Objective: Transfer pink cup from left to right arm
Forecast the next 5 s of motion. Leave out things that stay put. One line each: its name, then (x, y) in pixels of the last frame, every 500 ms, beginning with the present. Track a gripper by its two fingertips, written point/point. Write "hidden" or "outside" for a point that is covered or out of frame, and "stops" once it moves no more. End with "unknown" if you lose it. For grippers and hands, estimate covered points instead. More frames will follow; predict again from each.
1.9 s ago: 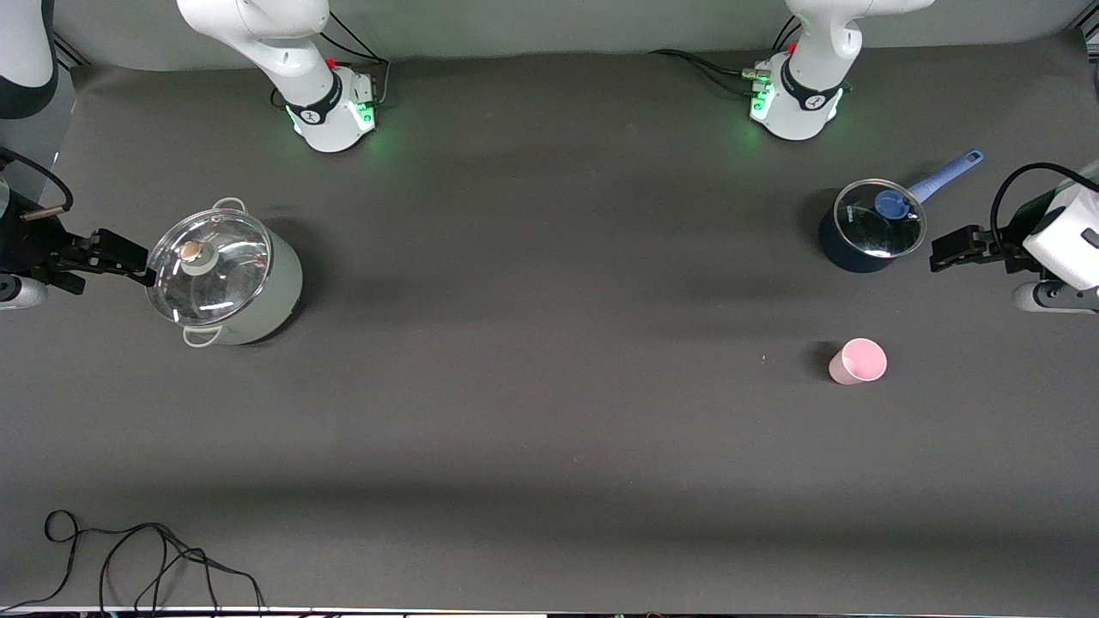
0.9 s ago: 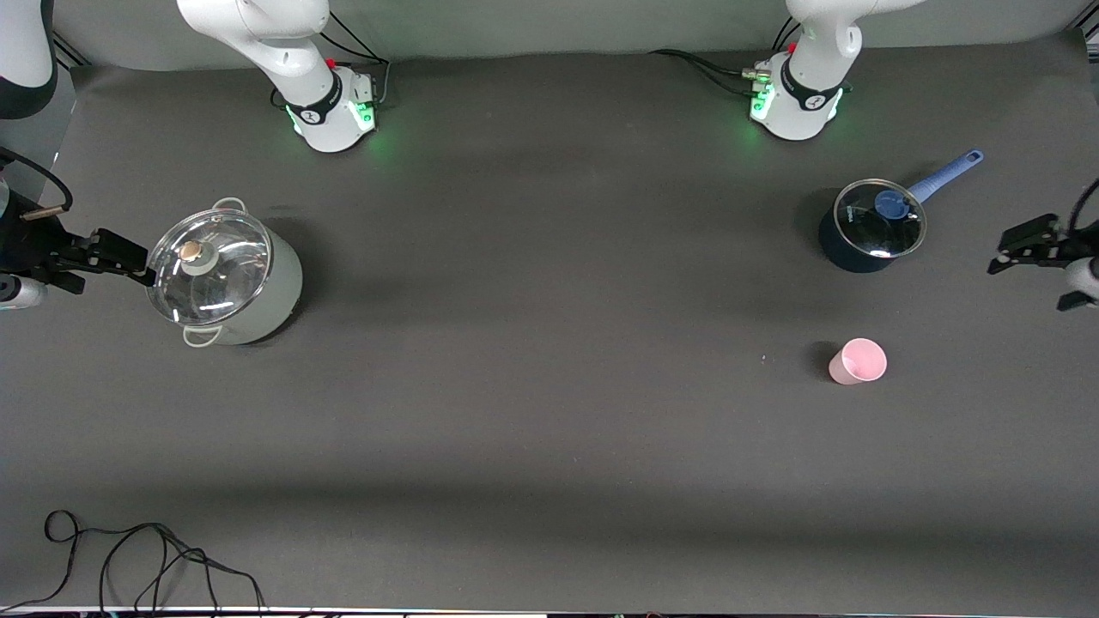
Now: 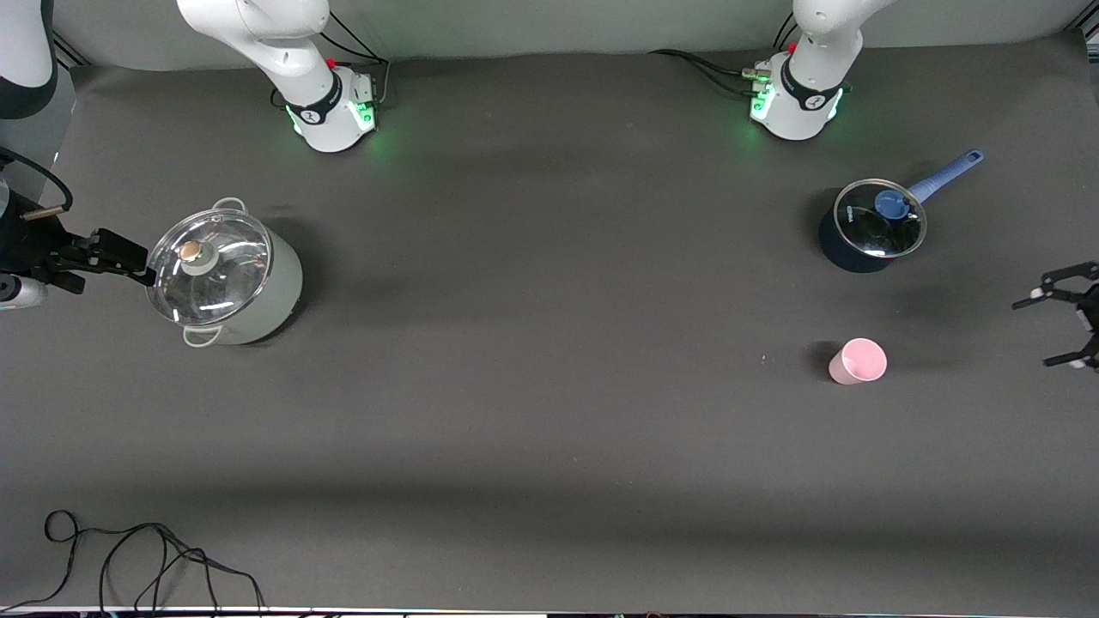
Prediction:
pink cup: (857, 360) (857, 360) (857, 360) (857, 360) (857, 360) (857, 364) (841, 386) (796, 433) (723, 484) (630, 491) (531, 445)
robot's left gripper: (1012, 311)/(1041, 364) (938, 337)/(960, 385) (896, 339)/(915, 384) (872, 342)/(889, 386) (850, 345)/(866, 389) (836, 353)/(850, 391) (824, 372)/(837, 404) (773, 423)/(787, 461) (691, 480)/(710, 525) (598, 484)/(625, 530) (498, 438)/(530, 481)
robot's right gripper: (85, 287)/(151, 280) (86, 287)/(151, 280) (86, 287)/(151, 280) (86, 287)/(151, 280) (86, 287)/(151, 280) (86, 287)/(151, 280) (86, 287)/(151, 280) (86, 287)/(151, 280) (87, 286)/(152, 280) (87, 284)/(151, 282) (134, 251)/(176, 286)

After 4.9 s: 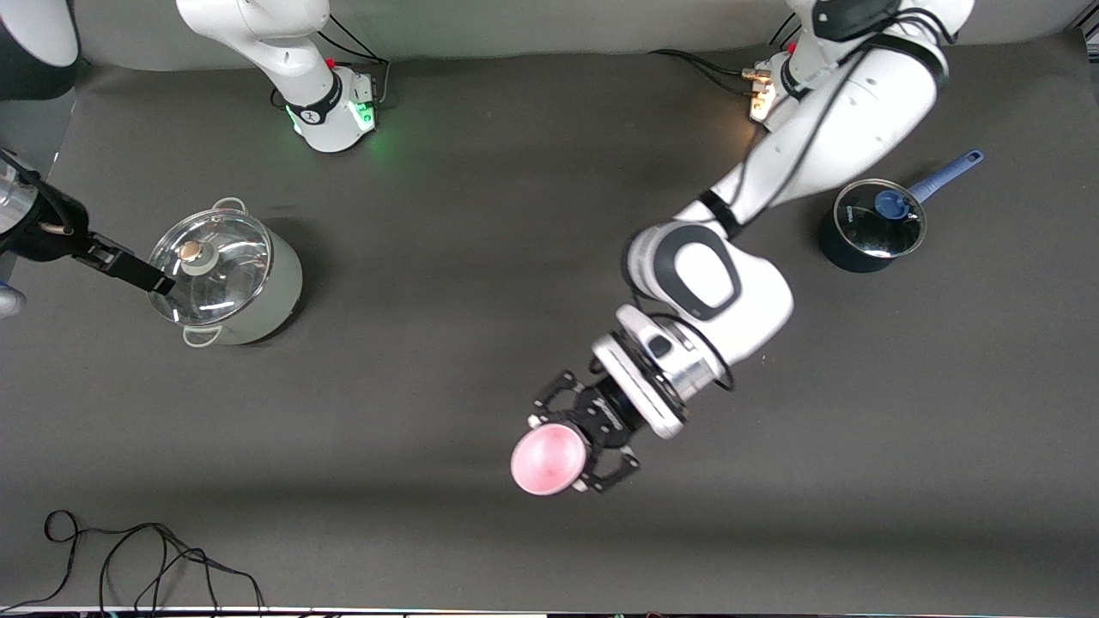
pink cup: (549, 458) (488, 409) (446, 365) (427, 340) stops
robot's left gripper: (521, 452)/(552, 496) (459, 404)/(491, 446) (421, 361)/(451, 401) (400, 332)/(430, 369) (406, 342)/(437, 377) (403, 341)/(434, 375) (402, 340)/(433, 375) (402, 340)/(433, 375) (401, 340)/(433, 375) (402, 341)/(433, 375) (405, 344)/(443, 387)
robot's right gripper: (116, 262)/(166, 288) (152, 239)/(173, 289) (195, 244)/(216, 297) (256, 282)/(277, 340) (329, 255)/(360, 308) (364, 279)/(391, 333) (385, 292)/(411, 346) (394, 301)/(421, 354) (406, 312)/(422, 345) (414, 324)/(416, 328) (416, 326)/(418, 329)

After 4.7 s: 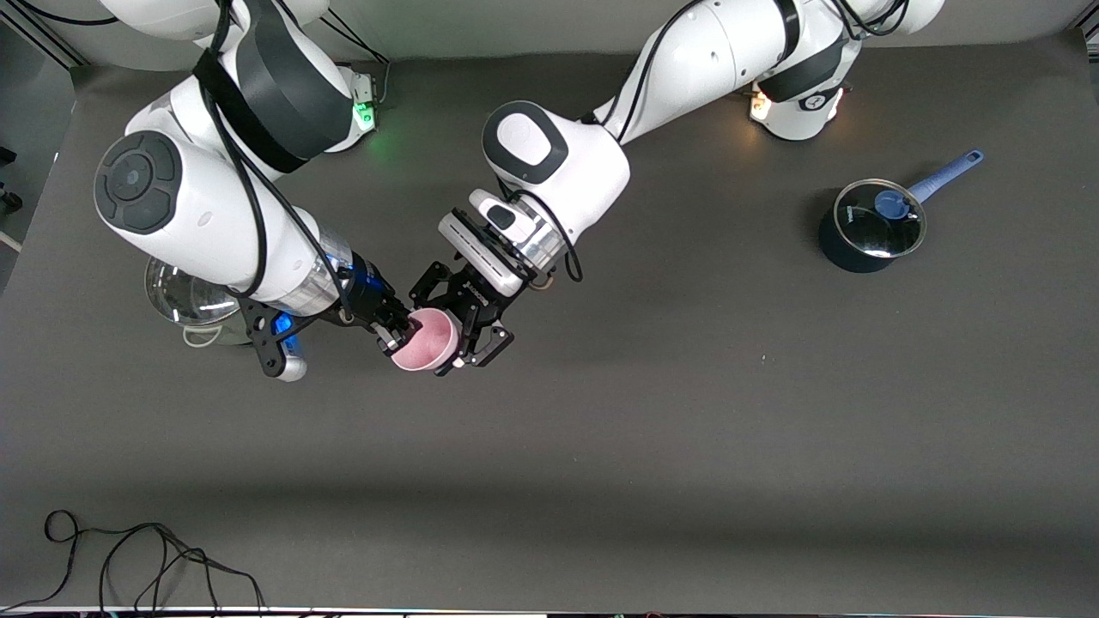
pink cup: (426, 340) (427, 345) (421, 355) (326, 396) (228, 413) (141, 393) (182, 384) (236, 399) (246, 417) stops
robot's left gripper: (402, 341)/(433, 376) (406, 344)/(448, 390) (407, 346)/(447, 396) (499, 406)/(535, 469) (692, 392)/(709, 468) (864, 313)/(874, 381) (954, 283)/(1007, 335) (969, 276)/(1037, 288) (963, 270)/(1037, 276) (973, 270)/(1050, 278) (985, 266)/(1064, 268)
robot's right gripper: (414, 324)/(416, 328) (417, 326)/(419, 329) (408, 337)/(409, 339) (315, 379)/(317, 381) (214, 400)/(216, 401) (115, 391)/(118, 391) (153, 386)/(156, 386) (219, 402)/(221, 402) (227, 424)/(229, 423) (229, 429)/(232, 429) (218, 427)/(242, 424)

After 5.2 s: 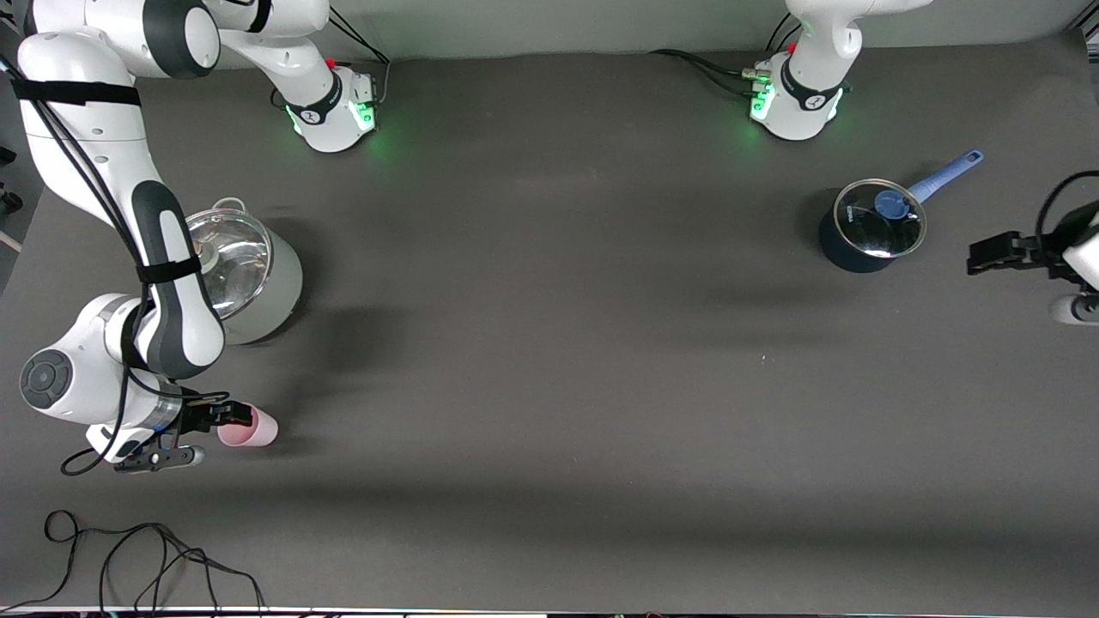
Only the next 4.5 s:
robot's left gripper: (972, 268)/(1047, 271) (951, 259)/(1025, 264) (949, 249)/(1023, 255) stops
robot's right gripper: (209, 426)/(247, 421) (191, 418)/(238, 409) (119, 379)/(175, 366) (61, 337)/(127, 324) (77, 295)/(142, 286) (72, 292)/(137, 286) (62, 289)/(127, 288) (63, 287)/(129, 287) (77, 274)/(141, 273) (79, 274)/(142, 273)

